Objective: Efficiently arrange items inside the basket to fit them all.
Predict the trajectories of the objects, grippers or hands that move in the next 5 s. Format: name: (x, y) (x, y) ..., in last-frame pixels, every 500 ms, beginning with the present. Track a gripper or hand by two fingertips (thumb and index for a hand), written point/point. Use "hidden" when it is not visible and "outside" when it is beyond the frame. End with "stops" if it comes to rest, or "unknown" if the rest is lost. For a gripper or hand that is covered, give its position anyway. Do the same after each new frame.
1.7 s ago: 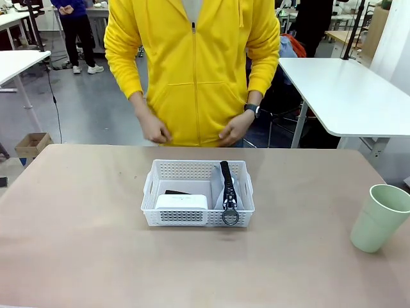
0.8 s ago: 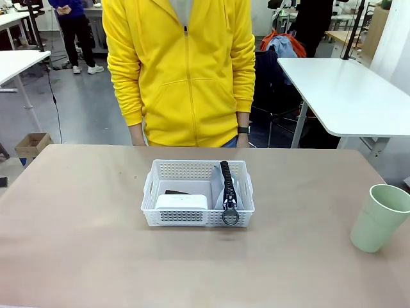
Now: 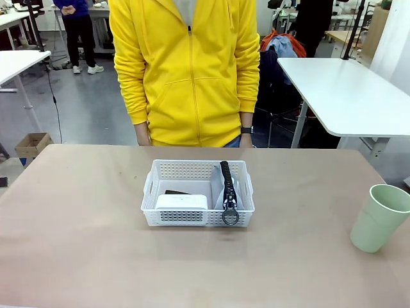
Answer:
light green plastic cup: (381, 218) (381, 218) (381, 218) (381, 218) (381, 218) (380, 218) (379, 219) (378, 219) (378, 218) (377, 217) (385, 202)
human hand on the left: (154, 156)/(151, 166) (164, 153)/(161, 163) (173, 151)/(169, 161) (178, 149)/(175, 160) (177, 148)/(173, 159) (174, 150)/(170, 160) stops
human hand on the right: (239, 156)/(242, 166) (245, 158)/(248, 167) (252, 158)/(255, 168) (256, 159)/(259, 169) (253, 159)/(255, 168) (248, 156)/(251, 166) stops
robot's right gripper: outside outside outside (406, 217)/outside (386, 213)/(395, 237) (375, 217)/(385, 242) (364, 223)/(376, 247) (359, 212)/(370, 234) (362, 200)/(372, 222) (362, 206)/(365, 212) (366, 204)/(367, 206)

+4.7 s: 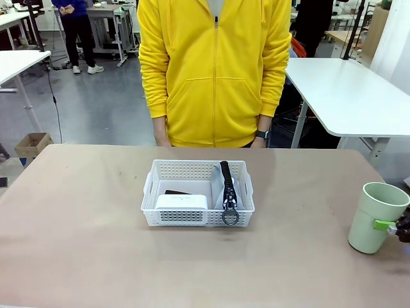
light green plastic cup: (377, 217) (390, 192) (403, 167) (408, 158) (352, 133) (291, 121) (253, 130) (215, 138) (197, 147) (194, 157) (191, 166)
robot's right gripper: (361, 202)/(370, 218) (382, 184)/(386, 189) (401, 149)/(404, 151) (399, 140)/outside (353, 127)/(372, 141) (245, 108)/(250, 116) (199, 136)/(202, 145) (189, 141)/(193, 151) (184, 147)/(185, 160) (180, 157)/(177, 174) (185, 163)/(180, 180)

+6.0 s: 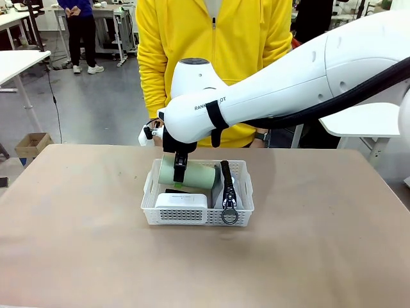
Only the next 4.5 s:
robot's right gripper: (180, 169)/(177, 186) (180, 168)/(177, 186) (178, 169)/(175, 187) (178, 166)/(175, 184) (208, 146)/(198, 156) (219, 142)/(208, 149) (219, 142)/(208, 149) (238, 137)/(226, 138) (299, 152)/(299, 139) (338, 167)/(342, 143)

